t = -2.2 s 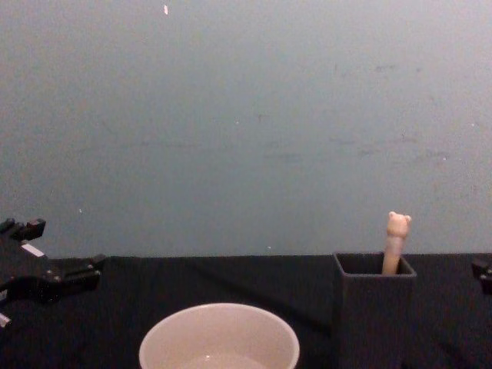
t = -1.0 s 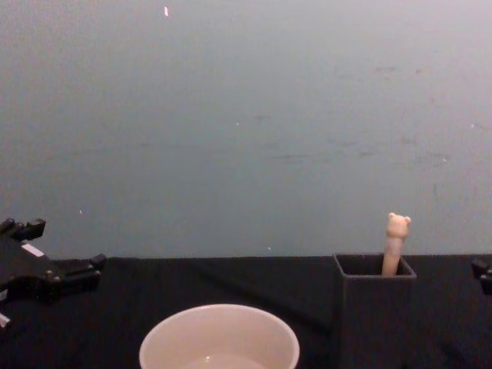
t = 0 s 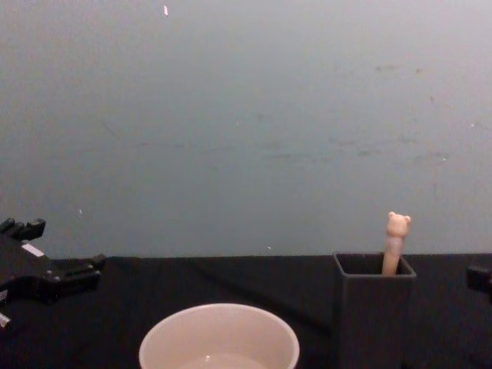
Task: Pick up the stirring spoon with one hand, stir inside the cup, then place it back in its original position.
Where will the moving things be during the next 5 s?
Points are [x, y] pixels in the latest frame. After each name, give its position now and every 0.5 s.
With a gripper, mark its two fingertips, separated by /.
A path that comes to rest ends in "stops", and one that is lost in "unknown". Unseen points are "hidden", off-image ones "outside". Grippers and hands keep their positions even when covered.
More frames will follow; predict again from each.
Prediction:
spoon with bear-shaped handle: [385, 292] [385, 292] [385, 292] [385, 292] [385, 292] [385, 292] [389, 291] [393, 279] [393, 261] [394, 242] [395, 189]
robot's right gripper: [473, 276]/outside [420, 249]/[465, 225] [382, 237]/[426, 220] [373, 242]/[418, 227] [374, 242]/[418, 227] [377, 240]/[412, 228] [390, 237]/[404, 232] [393, 236]/[403, 233] [390, 230]/[399, 227] [397, 191]/[406, 190] [412, 127]/[421, 127]

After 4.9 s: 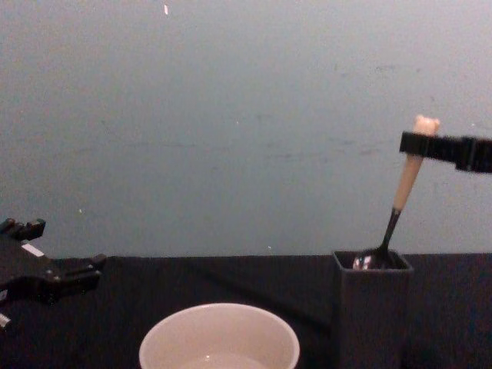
spoon with bear-shaped handle: [397, 202] [388, 138] [323, 180] [291, 229] [273, 291] [232, 331] [209, 316] [226, 302] [257, 296] [232, 319] [205, 315]
robot's right gripper: [408, 145]/[417, 145] [406, 76]/[415, 78] [338, 112]/[348, 113] [293, 162]/[303, 159] [268, 230]/[277, 222] [225, 272]/[235, 262] [184, 270]/[196, 261] [217, 232]/[228, 226] [257, 231]/[267, 224] [223, 258]/[234, 250] [186, 254]/[198, 246]

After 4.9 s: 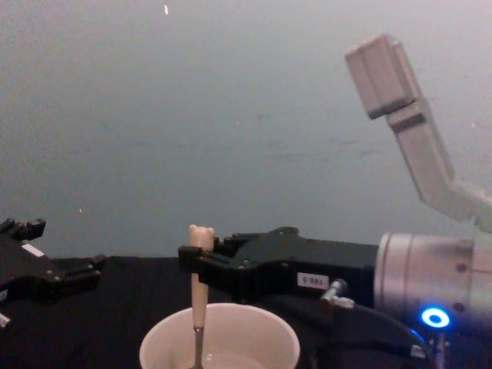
spoon with bear-shaped handle: [199, 317] [230, 308] [250, 308] [223, 331] [195, 314] [219, 288] [213, 298] [208, 308] [214, 304] [241, 285] [275, 258]
robot's right gripper: [188, 256]/[200, 248] [208, 233]/[219, 227] [250, 244]/[261, 238] [211, 275]/[223, 267] [177, 254]/[189, 248] [216, 225]/[227, 220] [253, 234]/[263, 228] [220, 260]/[231, 253] [189, 244]/[202, 237] [237, 226]/[248, 222] [260, 205]/[271, 203]

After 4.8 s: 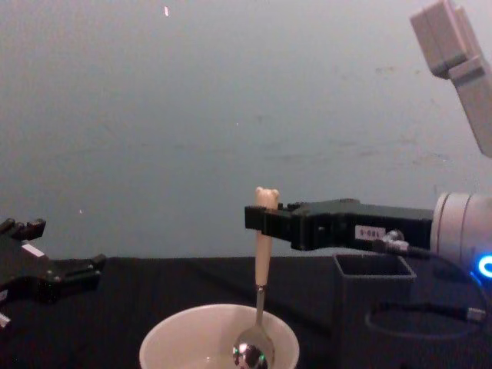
spoon with bear-shaped handle: [261, 280] [296, 226] [331, 171] [387, 160] [387, 204] [381, 246] [377, 282] [377, 289] [377, 288] [379, 289] [385, 292]
robot's right gripper: [253, 217]/[265, 213] [282, 166]/[293, 167] [338, 107]/[348, 112] [398, 97]/[408, 101] [392, 142]/[402, 144] [380, 193]/[391, 193] [377, 227]/[387, 227] [376, 235]/[386, 234] [376, 233]/[387, 232] [374, 233]/[387, 232] [360, 233]/[396, 231]

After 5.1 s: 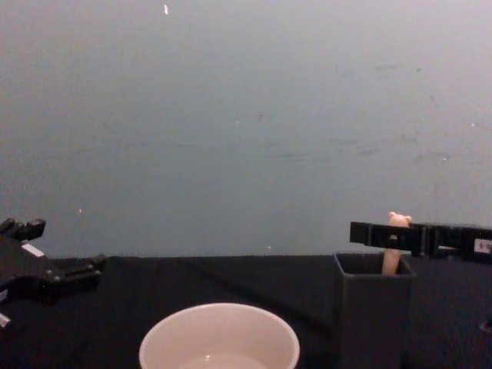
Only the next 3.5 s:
robot's right gripper: [358, 233]/[400, 231] [355, 225]/[404, 221] [424, 150]/[490, 148] [458, 274]/outside [456, 290]/outside stops

